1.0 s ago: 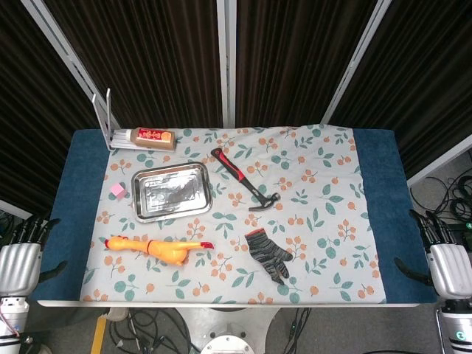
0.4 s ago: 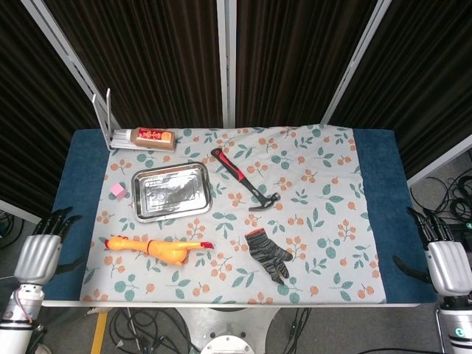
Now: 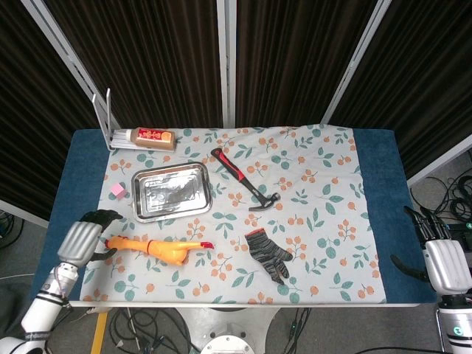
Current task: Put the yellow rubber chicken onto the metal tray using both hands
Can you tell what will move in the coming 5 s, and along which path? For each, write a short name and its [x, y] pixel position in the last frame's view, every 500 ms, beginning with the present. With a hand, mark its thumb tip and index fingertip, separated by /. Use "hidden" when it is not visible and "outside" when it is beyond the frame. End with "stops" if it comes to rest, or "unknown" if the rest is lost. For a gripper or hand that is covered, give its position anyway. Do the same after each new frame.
yellow rubber chicken: [159, 249] [160, 249] [161, 250] [162, 242] [184, 238] [204, 228] [214, 223] [213, 222] [213, 223] [212, 221] [210, 217]
left robot hand: [117, 249]/[122, 217] [136, 257]/[143, 230] [138, 253]/[141, 239] [139, 254]/[139, 243] [156, 247]/[157, 235] [178, 235]/[180, 224] [188, 230]/[190, 219] [187, 229]/[190, 218] [187, 228]/[190, 218] [186, 226]/[188, 216] [185, 224]/[185, 213]
right robot hand: [391, 255]/[404, 206] [392, 255]/[405, 207] [392, 256]/[406, 207] [389, 257]/[401, 209] [347, 256]/[341, 206] [282, 239]/[265, 202] [250, 235]/[225, 201] [242, 234]/[219, 203] [239, 236]/[219, 208] [238, 234]/[216, 201] [239, 234]/[211, 193]

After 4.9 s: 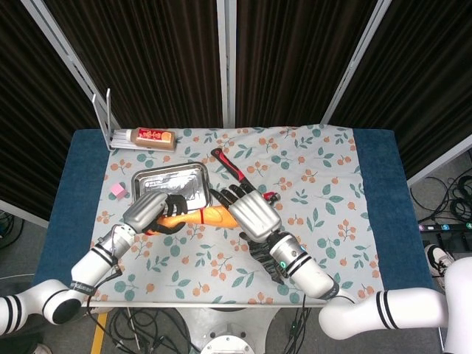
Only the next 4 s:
yellow rubber chicken: [209, 216] [212, 219] [211, 225] [212, 221] [207, 215] [181, 190] [179, 190] stops
left robot hand: [184, 223]/[185, 213] [185, 225]/[187, 215] [185, 224]/[187, 215] [186, 225]/[187, 215] [178, 221]/[179, 210] [158, 201]/[158, 190] [156, 202]/[156, 180] [146, 204]/[144, 170] [132, 206]/[127, 164]
right robot hand: [240, 235]/[210, 190] [236, 232]/[216, 203] [233, 242]/[215, 215] [237, 234]/[221, 206] [255, 229]/[229, 183] [308, 225]/[288, 174] [322, 226]/[308, 174] [335, 229]/[327, 176] [343, 232]/[338, 178]

